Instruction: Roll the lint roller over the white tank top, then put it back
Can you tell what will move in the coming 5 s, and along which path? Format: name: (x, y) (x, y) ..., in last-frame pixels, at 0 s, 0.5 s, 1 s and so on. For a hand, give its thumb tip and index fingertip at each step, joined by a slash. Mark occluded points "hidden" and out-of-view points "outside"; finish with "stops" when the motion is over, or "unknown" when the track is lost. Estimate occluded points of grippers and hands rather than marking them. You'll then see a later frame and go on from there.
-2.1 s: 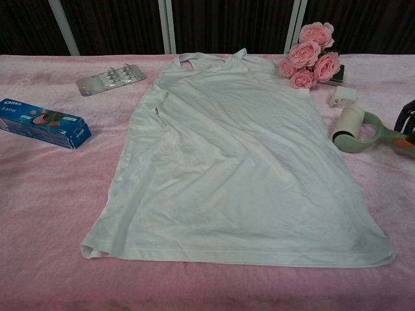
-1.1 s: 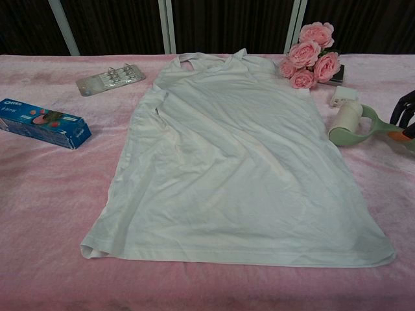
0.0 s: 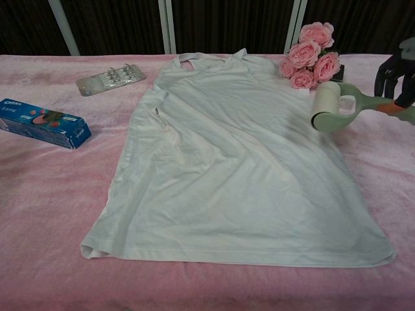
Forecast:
green lint roller: (362, 108) (334, 115) (318, 124) (312, 129) (299, 128) (279, 124) (254, 124) (229, 123) (233, 122) (276, 122) (319, 127)
right robot hand: (397, 104)/(377, 98) (362, 110)/(346, 104) (343, 120)/(329, 113) (334, 126)/(322, 117) (319, 121)/(308, 115) (299, 119)/(289, 113) (273, 120)/(264, 113) (245, 118)/(238, 111) (249, 115)/(243, 109) (295, 114)/(285, 108) (340, 118)/(327, 113)

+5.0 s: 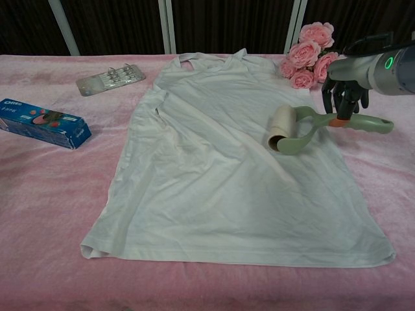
green lint roller: (321, 127) (296, 123) (252, 124) (239, 124) (282, 126) (331, 131) (365, 122) (409, 103) (414, 118) (406, 121) (399, 133)
right robot hand: (342, 119)/(329, 113) (313, 114)/(301, 109) (267, 115)/(258, 110) (254, 116)/(246, 111) (300, 118)/(289, 112) (352, 123)/(337, 118) (370, 121)/(353, 116) outside outside outside (414, 120)/(401, 100)

